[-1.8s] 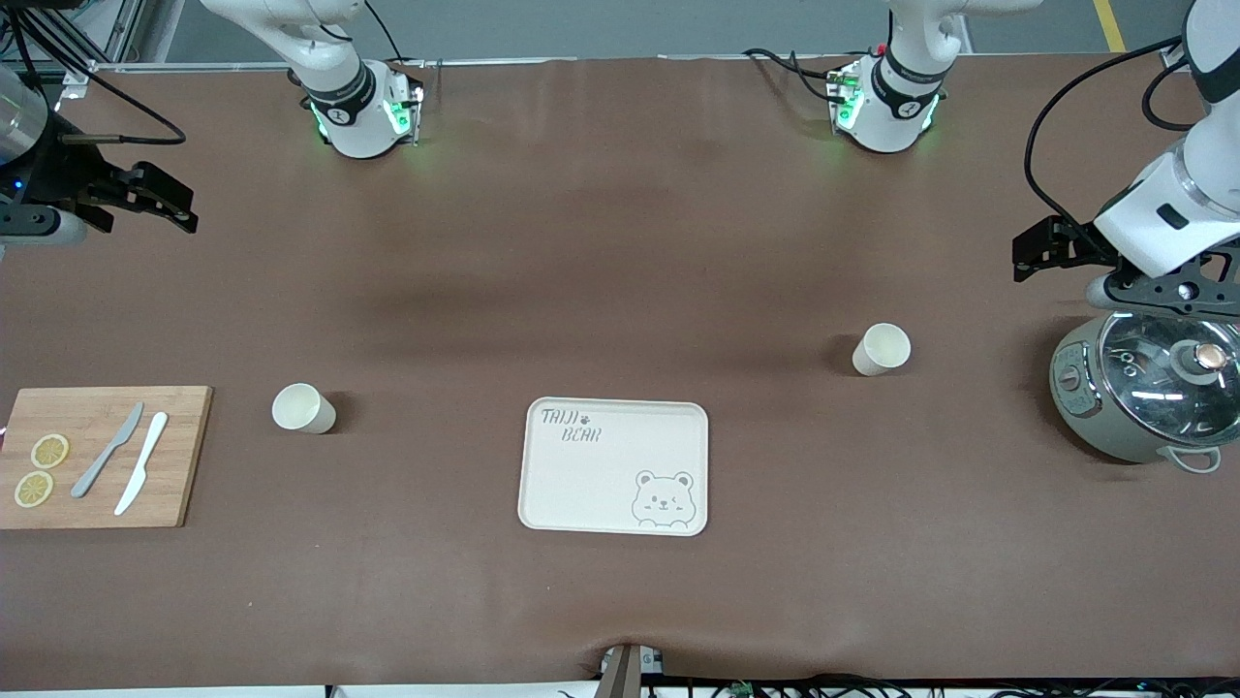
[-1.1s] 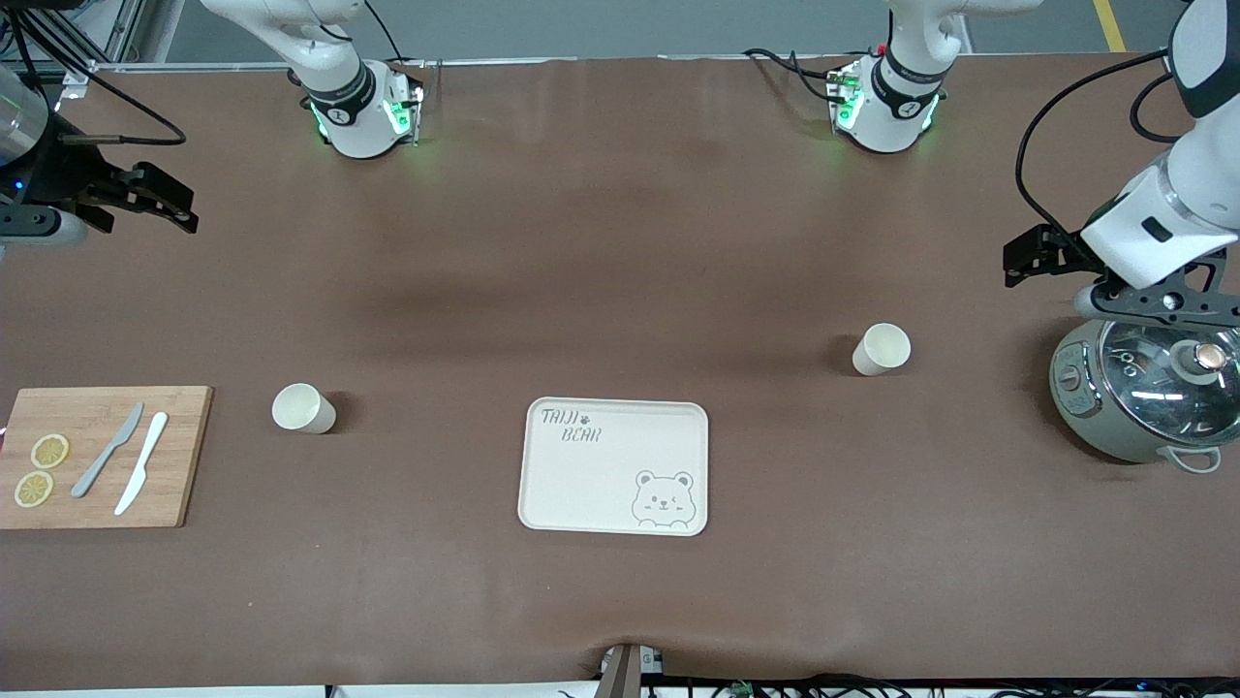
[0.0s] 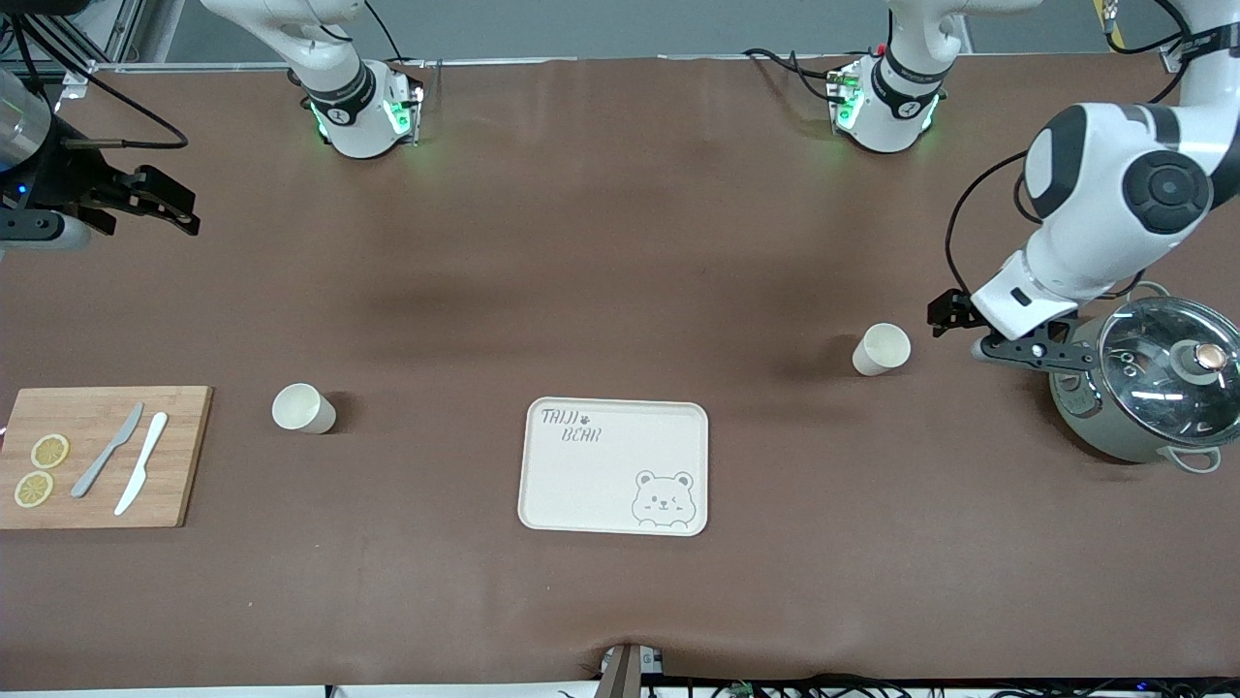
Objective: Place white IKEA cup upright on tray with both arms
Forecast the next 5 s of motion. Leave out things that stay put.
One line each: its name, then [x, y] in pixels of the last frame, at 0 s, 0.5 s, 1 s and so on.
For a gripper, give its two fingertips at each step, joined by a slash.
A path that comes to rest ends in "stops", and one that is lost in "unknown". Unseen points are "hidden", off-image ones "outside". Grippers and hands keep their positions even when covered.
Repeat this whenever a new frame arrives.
robot's left gripper: [939, 332]/[1003, 341] [925, 337]/[983, 344] [918, 336]/[974, 342] [892, 347]/[946, 355] [882, 351]/[935, 359] [880, 344]/[932, 352] [889, 344]/[940, 350] [888, 344]/[939, 350] [894, 347]/[930, 351] [907, 352]/[912, 353] [908, 354]/[911, 354]
robot's right gripper: [118, 228]/[195, 228] [118, 228]/[195, 228] [119, 229]/[195, 228] [119, 229]/[196, 228] [119, 229]/[196, 228] [121, 232]/[197, 231] [132, 262]/[206, 262] [115, 299]/[186, 304] [151, 336]/[217, 340] [181, 381]/[242, 384] [196, 414]/[253, 417]

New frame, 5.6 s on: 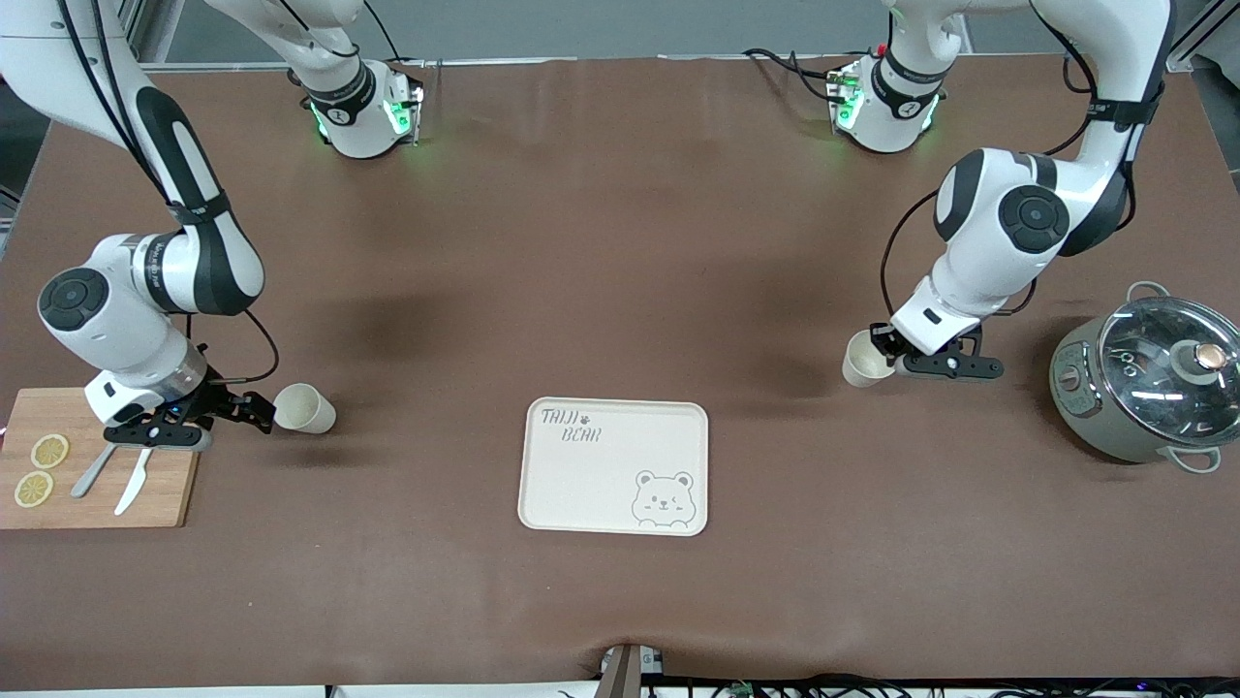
white cup: [870, 357] [831, 361] [772, 376] [728, 400] [701, 411] [673, 422] [647, 432] [641, 434] [638, 438] stops
white cup: [302, 409] [302, 409] [302, 409] [302, 409] [301, 410] [300, 410] [298, 411] [297, 413] [296, 413] [285, 406] [263, 384]
robot's left gripper: [890, 362]/[893, 362] [853, 364]/[856, 364] [792, 381]/[795, 381] [749, 402]/[752, 402] [695, 420]/[698, 420] [672, 432]/[675, 432] [665, 437]/[668, 437] [659, 436]/[662, 436] [657, 444]/[660, 444] stops
robot's right gripper: [211, 427]/[266, 429] [224, 425]/[277, 427] [234, 416]/[287, 415] [242, 413]/[293, 412] [245, 414]/[297, 412] [258, 416]/[295, 415] [275, 417]/[283, 416] [279, 418]/[282, 418] [279, 418]/[282, 418] [272, 413]/[274, 413] [243, 383]/[246, 383]

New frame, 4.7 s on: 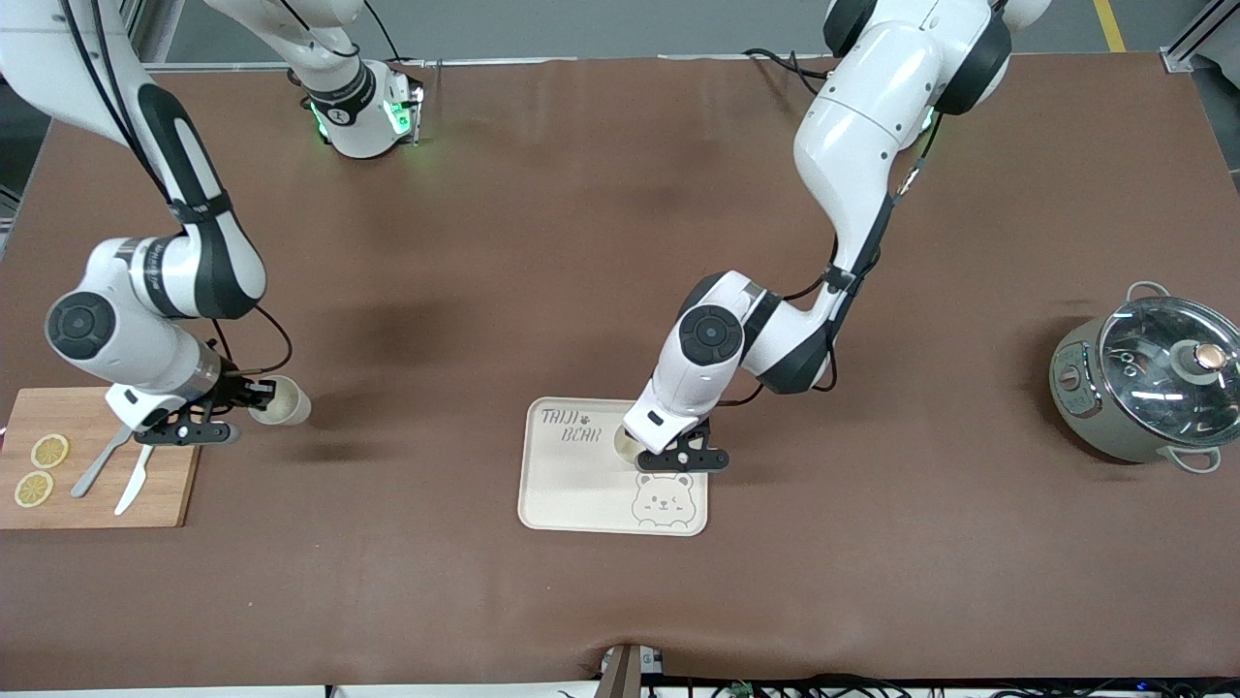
white cup: [279, 401] [265, 379] [311, 382] [349, 386] [356, 389] [413, 409] [472, 430] [503, 450] [519, 459] [532, 458] [542, 456]
robot's left gripper: [655, 445]/[658, 445] [645, 447]/[668, 446] [642, 447]/[672, 447] [632, 448]/[682, 448] [634, 443]/[690, 443] [706, 427]/[768, 427] [857, 404]/[930, 412] [976, 396]/[1053, 403] [1032, 344]/[1108, 352] [1037, 324]/[1115, 331] [1028, 303]/[1106, 310]
robot's right gripper: [260, 405]/[263, 405] [238, 382]/[241, 382] [289, 382]/[292, 382] [330, 383]/[332, 384] [335, 384]/[337, 385] [391, 397]/[394, 398] [460, 422]/[462, 423] [493, 442]/[495, 443] [509, 453]/[511, 454] [523, 448]/[525, 449] [536, 447]/[538, 448]

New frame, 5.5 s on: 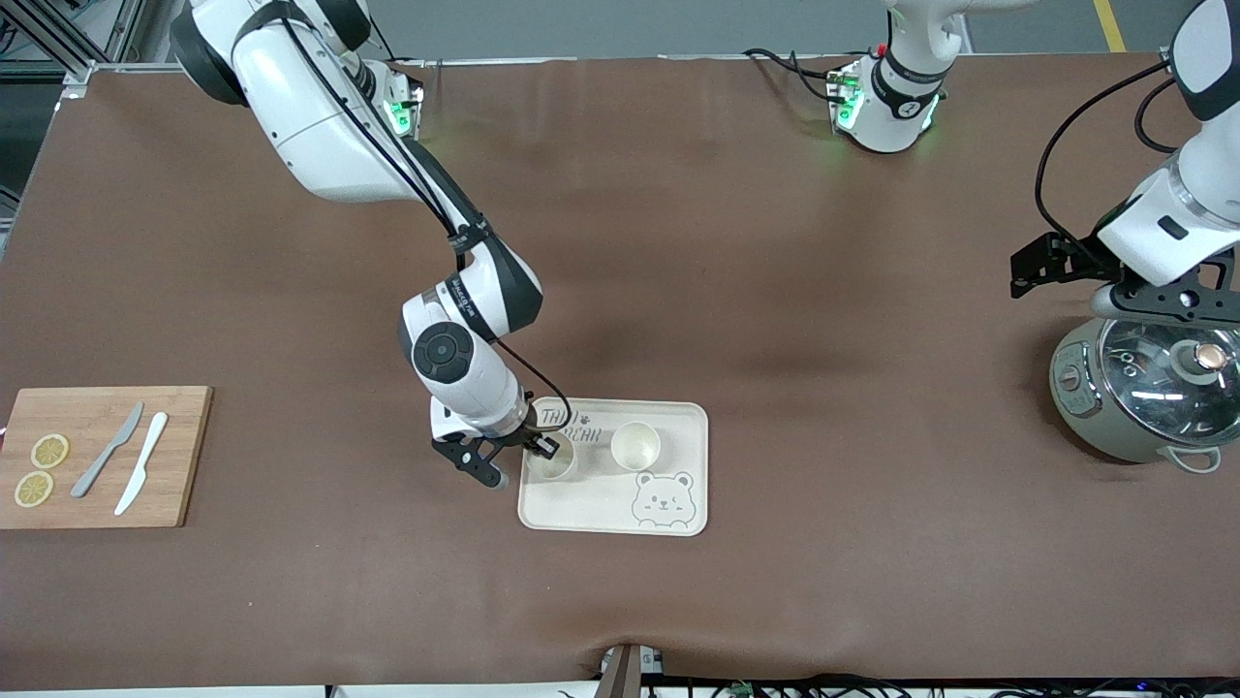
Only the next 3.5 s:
robot's right gripper: [539, 448]/[541, 450] [518, 442]/[549, 460] [513, 439]/[555, 464] [496, 411]/[544, 440] [348, 331]/[408, 357] [159, 278]/[224, 299] [134, 295]/[201, 312] [148, 292]/[213, 306]

